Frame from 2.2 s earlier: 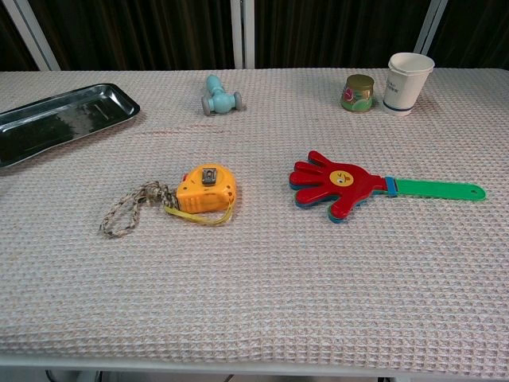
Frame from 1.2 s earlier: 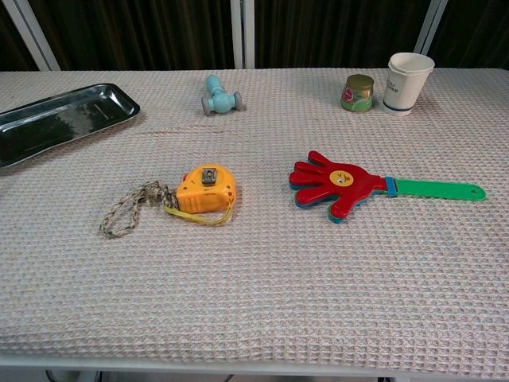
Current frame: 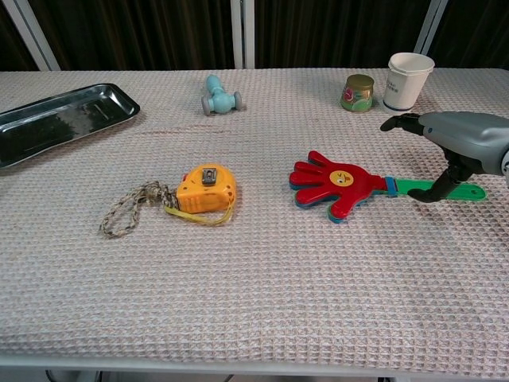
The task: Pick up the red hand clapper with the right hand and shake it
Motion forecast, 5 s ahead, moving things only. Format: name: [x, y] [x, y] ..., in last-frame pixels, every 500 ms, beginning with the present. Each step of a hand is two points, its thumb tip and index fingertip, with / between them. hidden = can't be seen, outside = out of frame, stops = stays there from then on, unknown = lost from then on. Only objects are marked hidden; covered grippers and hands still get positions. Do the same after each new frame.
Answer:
red hand clapper with green handle: [367, 185] [367, 185] [368, 185] [367, 182] [365, 169] [369, 147] [379, 117] [383, 68] [380, 73] [375, 93] [382, 107]
right robot hand: [408, 193]/[381, 129] [379, 190]/[363, 157] [375, 193]/[366, 171] [373, 190]/[367, 170] [373, 174]/[365, 158] [377, 152]/[372, 136] [386, 125]/[384, 107] [388, 82]/[389, 63] [387, 85]/[386, 65] [386, 99]/[382, 80] [396, 107]/[387, 89]

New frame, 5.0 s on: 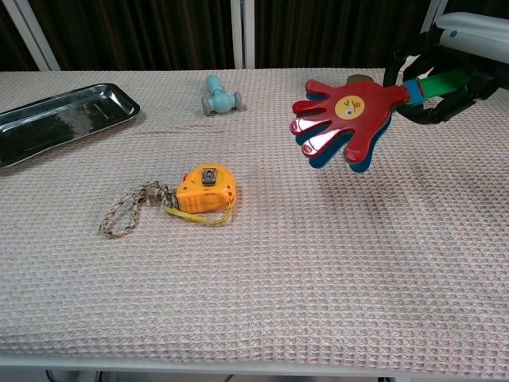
red hand clapper with green handle: [382, 107] [482, 2] [482, 9] [396, 46] [389, 50] [470, 5] [445, 2] [375, 67] [330, 106] [307, 135] [302, 146]
right robot hand: [396, 107]/[387, 89] [453, 11]/[449, 0] [467, 13]/[462, 5] [409, 57]/[405, 33] [396, 59]/[394, 38] [448, 13]/[446, 2] [425, 22]/[415, 5] [379, 74]/[376, 57] [340, 110]/[339, 94] [327, 126]/[330, 68] outside

